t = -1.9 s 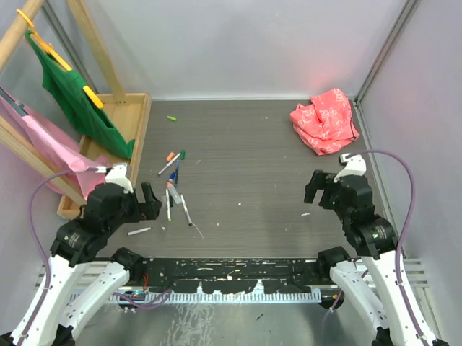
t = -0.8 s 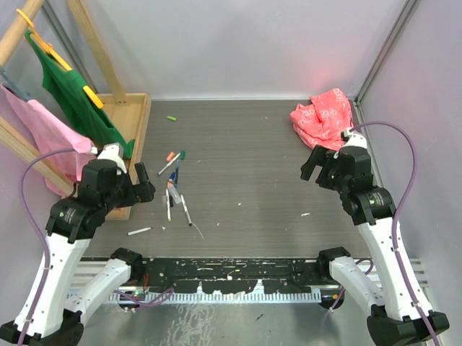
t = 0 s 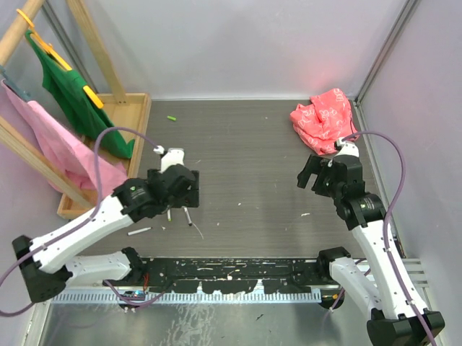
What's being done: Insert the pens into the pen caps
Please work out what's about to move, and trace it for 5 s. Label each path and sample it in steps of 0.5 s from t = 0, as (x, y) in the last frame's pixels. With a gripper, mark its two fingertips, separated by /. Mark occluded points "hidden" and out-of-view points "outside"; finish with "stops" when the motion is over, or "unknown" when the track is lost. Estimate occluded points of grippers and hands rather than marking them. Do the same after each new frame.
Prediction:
white pen with blue end: (139, 231) (139, 231) (139, 231) (139, 231) (139, 231) (139, 231) (140, 231) (140, 228) (143, 226) (146, 224) (174, 217)
robot's left gripper: (167, 194)/(195, 195) (184, 195)/(206, 195) (163, 201)/(182, 196) (144, 215)/(164, 204) (129, 229)/(141, 209) (126, 235)/(135, 216) (132, 235)/(139, 219) (135, 231)/(140, 220) (137, 224)/(139, 221) (139, 223)/(140, 222) (157, 223)/(158, 221)

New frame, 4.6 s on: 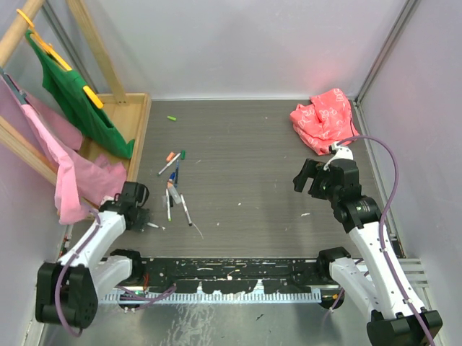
white pen with blue end: (147, 223) (184, 215) (222, 206) (224, 193) (214, 182) (209, 177) (207, 178) (207, 179) (229, 170) (242, 164) (231, 168)
robot's left gripper: (145, 224)/(145, 223) (166, 223)/(166, 221) (220, 204)/(221, 203) (230, 185)/(231, 185) (215, 176)/(216, 176) (205, 173)/(206, 174) (204, 176)/(205, 176) (207, 176)/(208, 177) (200, 177)/(211, 182) (182, 177)/(196, 178) (186, 174)/(199, 177)
robot's right gripper: (296, 180)/(320, 185) (295, 179)/(319, 184) (291, 179)/(315, 182) (274, 186)/(292, 183) (243, 196)/(255, 186) (209, 194)/(219, 185) (202, 185)/(210, 177) (205, 183)/(206, 182) (222, 172)/(223, 171) (243, 164)/(244, 163) (232, 172)/(231, 171)

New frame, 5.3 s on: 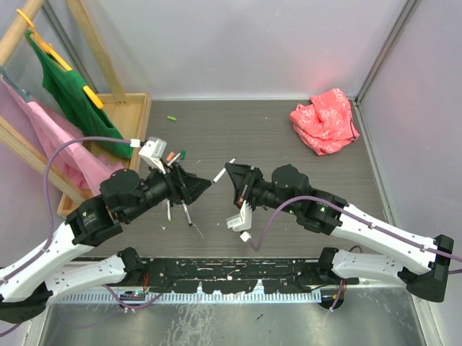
white pen with blue end: (224, 171) (220, 174) (216, 176) (211, 176) (206, 177) (204, 179) (204, 180) (206, 180) (207, 180) (208, 180) (237, 173)
robot's left gripper: (198, 177)/(210, 181) (207, 179)/(217, 183) (213, 182)/(215, 183) (211, 182)/(212, 183) (203, 183)/(204, 184) (202, 185)/(203, 185) (203, 186)/(204, 186) (206, 184)/(207, 185) (208, 184)/(209, 184) (207, 183)/(209, 184) (191, 185)/(211, 189)
robot's right gripper: (226, 166)/(226, 166) (219, 168)/(218, 168) (216, 174)/(215, 174) (219, 178)/(213, 175) (227, 185)/(229, 172) (224, 165)/(235, 159) (227, 160)/(235, 162) (212, 169)/(219, 172) (203, 173)/(209, 175) (203, 175)/(205, 176) (231, 169)/(234, 170)

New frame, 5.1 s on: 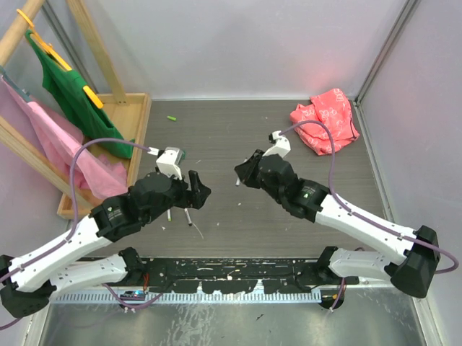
white pen with blue end: (242, 172) (259, 198) (262, 202) (264, 205) (263, 205) (262, 205) (262, 205) (262, 205) (266, 203) (279, 198) (291, 201)
blue pen cap: hidden hidden hidden (172, 177) (172, 177) (172, 177) (171, 177) (170, 176) (170, 172) hidden (234, 190)
robot's left gripper: (188, 185)/(209, 189) (170, 187)/(195, 188) (164, 181)/(179, 181) (162, 171)/(172, 172) (166, 173)/(174, 174) (167, 175)/(174, 176) (167, 176)/(173, 177) (169, 177)/(173, 177) (172, 166)/(175, 166) (219, 173)/(221, 174) (233, 190)/(235, 191)
robot's right gripper: (238, 168)/(240, 169) (254, 196)/(257, 196) (257, 199)/(260, 198) (258, 203)/(261, 202) (257, 204)/(260, 203) (257, 204)/(259, 203) (257, 204)/(259, 203) (257, 205)/(259, 204) (260, 200)/(262, 198) (274, 192)/(276, 191) (285, 197)/(288, 196)

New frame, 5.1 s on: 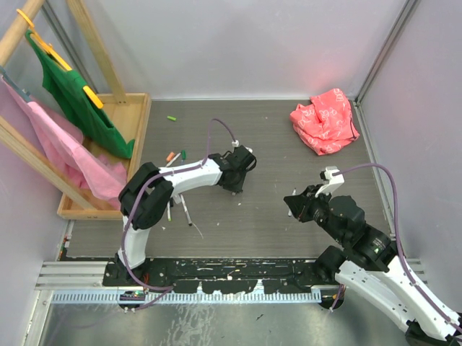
white pen with blue end: (292, 202) (294, 203) (296, 202) (293, 200) (269, 198) (237, 196) (220, 192) (211, 191) stops
robot's left gripper: (234, 189)/(236, 190) (232, 190)/(238, 192) (229, 178)/(242, 181) (202, 188)/(217, 192) (194, 199)/(205, 203) (194, 193)/(205, 199) (201, 196)/(211, 204) (208, 195)/(214, 200) (212, 197)/(213, 198) stops
robot's right gripper: (285, 198)/(288, 197) (287, 197)/(290, 197) (290, 197)/(293, 197) (286, 195)/(289, 195) (268, 189)/(270, 188) (227, 194)/(229, 193) (210, 186)/(212, 186) (201, 189)/(202, 189) (200, 188)/(202, 187) (209, 184)/(214, 182) (209, 184)/(212, 184)

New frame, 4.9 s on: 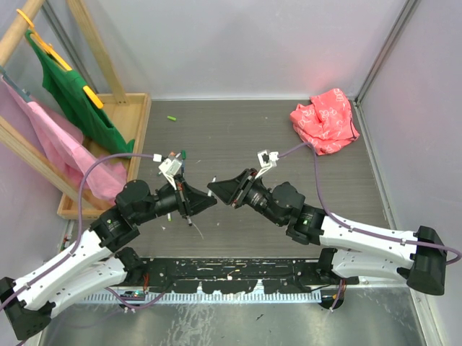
white pen with blue end: (211, 190) (211, 191) (210, 193) (203, 195) (194, 197) (182, 202) (171, 206) (168, 206) stops
robot's left gripper: (215, 198)/(215, 199) (214, 198)/(217, 200) (214, 193)/(217, 197) (215, 194)/(216, 195) (202, 197)/(203, 197) (179, 204)/(180, 205) (173, 205)/(175, 206) stops
robot's right gripper: (209, 184)/(213, 183) (210, 184)/(212, 184) (208, 187)/(210, 187) (208, 188)/(211, 188) (230, 190)/(239, 189) (240, 183)/(257, 180) (228, 186)/(244, 181) (231, 183)/(247, 177) (234, 182)/(249, 177) (242, 190)/(257, 185) (245, 194)/(260, 189)

